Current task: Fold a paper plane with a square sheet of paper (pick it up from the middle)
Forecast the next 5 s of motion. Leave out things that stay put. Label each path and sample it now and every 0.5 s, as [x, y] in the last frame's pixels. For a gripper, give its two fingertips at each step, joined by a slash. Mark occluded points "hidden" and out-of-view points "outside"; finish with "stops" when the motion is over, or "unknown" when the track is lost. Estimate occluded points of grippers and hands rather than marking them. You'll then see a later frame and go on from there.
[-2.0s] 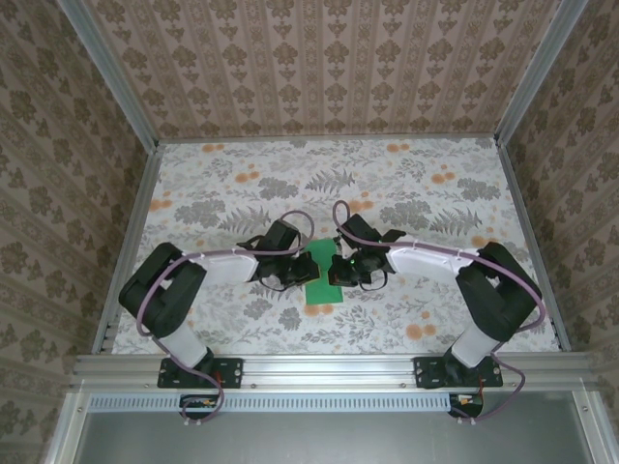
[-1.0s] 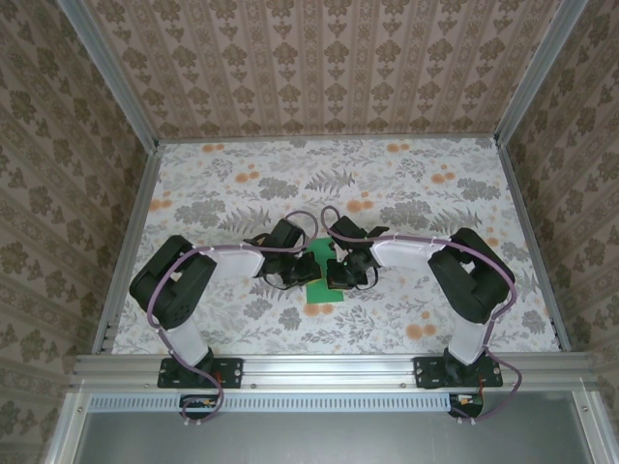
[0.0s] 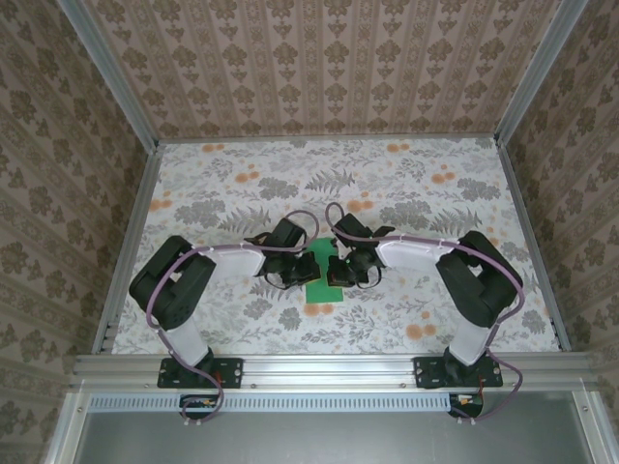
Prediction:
robot's left gripper: [317, 278]/[318, 277] [316, 278]/[318, 278] [316, 279]/[319, 277] [315, 278]/[320, 276] [310, 278]/[316, 276] [309, 283]/[314, 282] [313, 277]/[317, 275] [317, 276]/[320, 274] [321, 266]/[324, 265] [322, 268]/[324, 267] [321, 272]/[323, 271]
robot's right gripper: [330, 285]/[331, 285] [333, 274]/[334, 274] [336, 273]/[342, 274] [333, 278]/[339, 279] [330, 277]/[334, 278] [334, 275]/[336, 276] stops

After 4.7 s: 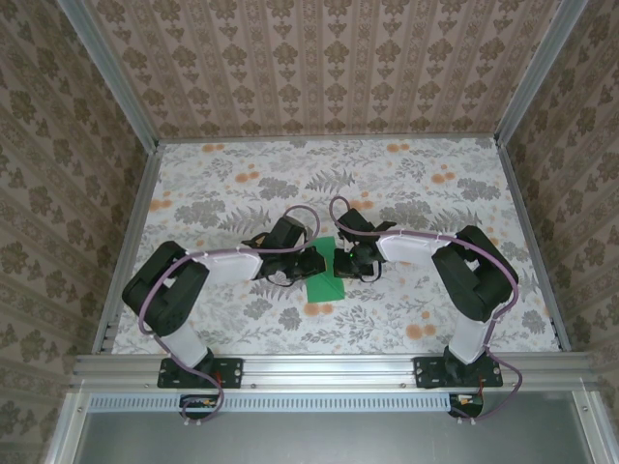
robot's left gripper: [321, 269]/[324, 268] [320, 272]/[323, 271] [318, 275]/[320, 275] [317, 276]/[320, 275] [317, 276]/[319, 275] [316, 274]/[320, 273] [316, 274]/[320, 273] [317, 278]/[320, 277] [317, 280]/[320, 279] [314, 282]/[317, 281] [320, 273]/[323, 272]

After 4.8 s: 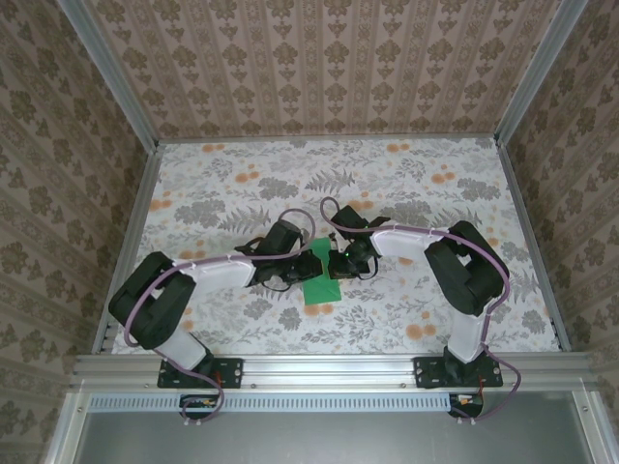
robot's left gripper: [318, 272]/[321, 271] [320, 280]/[322, 279] [319, 280]/[321, 279] [319, 280]/[321, 279] [321, 280]/[323, 279] [321, 279]/[323, 279] [321, 279]/[323, 278] [300, 275]/[302, 274] [305, 271]/[307, 270] [319, 275]/[322, 274] [309, 273]/[311, 273]
robot's right gripper: [333, 278]/[335, 278] [333, 278]/[335, 278] [332, 273]/[341, 273] [334, 282]/[337, 282] [332, 293]/[334, 293] stops

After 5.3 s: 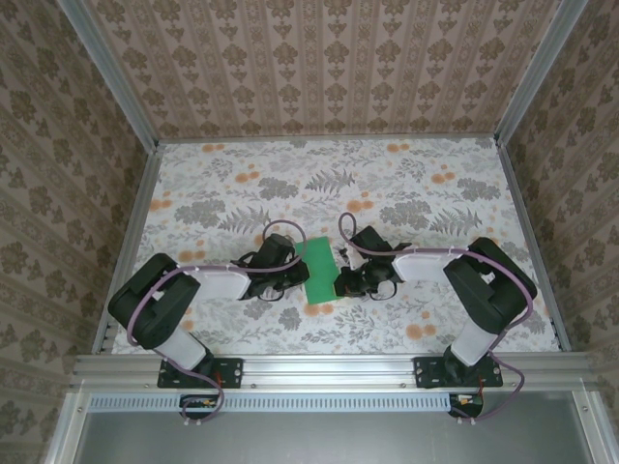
robot's left gripper: [303, 273]/[305, 272] [300, 272]/[302, 271] [300, 272]/[302, 272] [299, 273]/[301, 272] [299, 273]/[301, 272] [298, 273]/[300, 272] [298, 273]/[300, 272] [287, 264]/[303, 259] [278, 278]/[295, 270] [288, 275]/[304, 267] [293, 278]/[307, 269]
robot's right gripper: [337, 294]/[338, 294] [327, 285]/[328, 285] [317, 285]/[319, 285] [324, 288]/[325, 288] [339, 294]/[340, 294] [315, 282]/[316, 282] [338, 290]/[339, 291] [333, 268]/[342, 270] [324, 265]/[332, 267] stops

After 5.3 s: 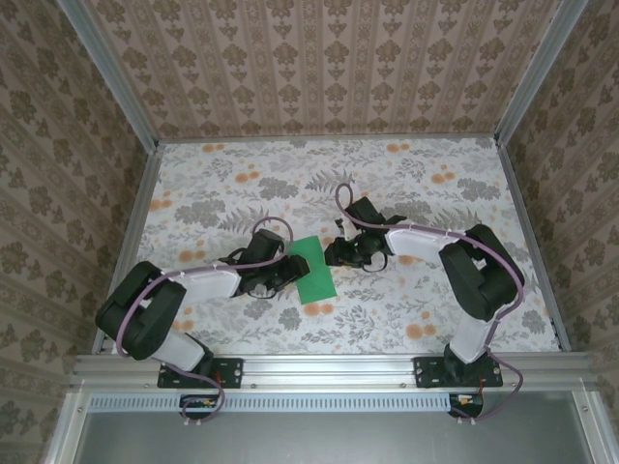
green folded paper: [310, 270] [310, 270] [310, 270] [310, 270] [310, 269] [307, 264] [304, 258] [301, 251] [297, 244] [312, 254] [312, 255]
robot's left gripper: [294, 278]/[307, 270] [294, 278]/[306, 271] [294, 278]/[306, 271] [295, 278]/[307, 270] [301, 274]/[313, 267] [310, 269]/[317, 264] [311, 265]/[312, 264] [294, 233]/[294, 233] [300, 249]/[301, 250] [315, 256]/[326, 262] [310, 239]/[339, 244]
robot's right gripper: [327, 263]/[336, 264] [322, 270]/[330, 271] [321, 270]/[328, 270] [324, 269]/[325, 269] [328, 265]/[329, 266] [328, 264]/[332, 265] [339, 242]/[358, 245] [366, 244]/[393, 247] [406, 242]/[439, 254] [408, 237]/[441, 251] [392, 237]/[420, 249]

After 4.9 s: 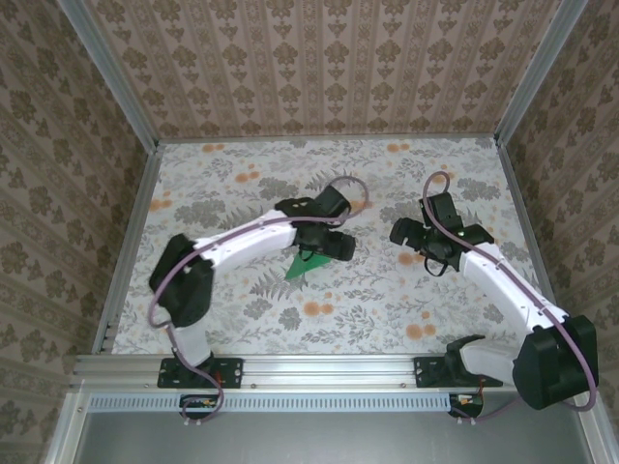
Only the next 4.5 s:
green folded paper: [312, 254] [311, 257] [320, 272] [330, 284] [344, 289] [342, 285] [334, 272] [336, 274] [340, 276] [342, 277]
robot's left gripper: [319, 246]/[345, 252] [247, 251]/[278, 242] [226, 272]/[253, 256] [232, 271]/[256, 258] [264, 268]/[288, 261] [276, 269]/[299, 263] [277, 269]/[300, 262] [251, 265]/[271, 253] [250, 266]/[271, 253] [277, 265]/[292, 259]
robot's right gripper: [398, 234]/[428, 247] [325, 246]/[352, 250] [276, 263]/[298, 263] [300, 293]/[321, 286] [335, 276]/[360, 277] [349, 269]/[373, 274] [332, 249]/[353, 247] [300, 267]/[316, 266] [299, 290]/[312, 287] [328, 288]/[347, 281]

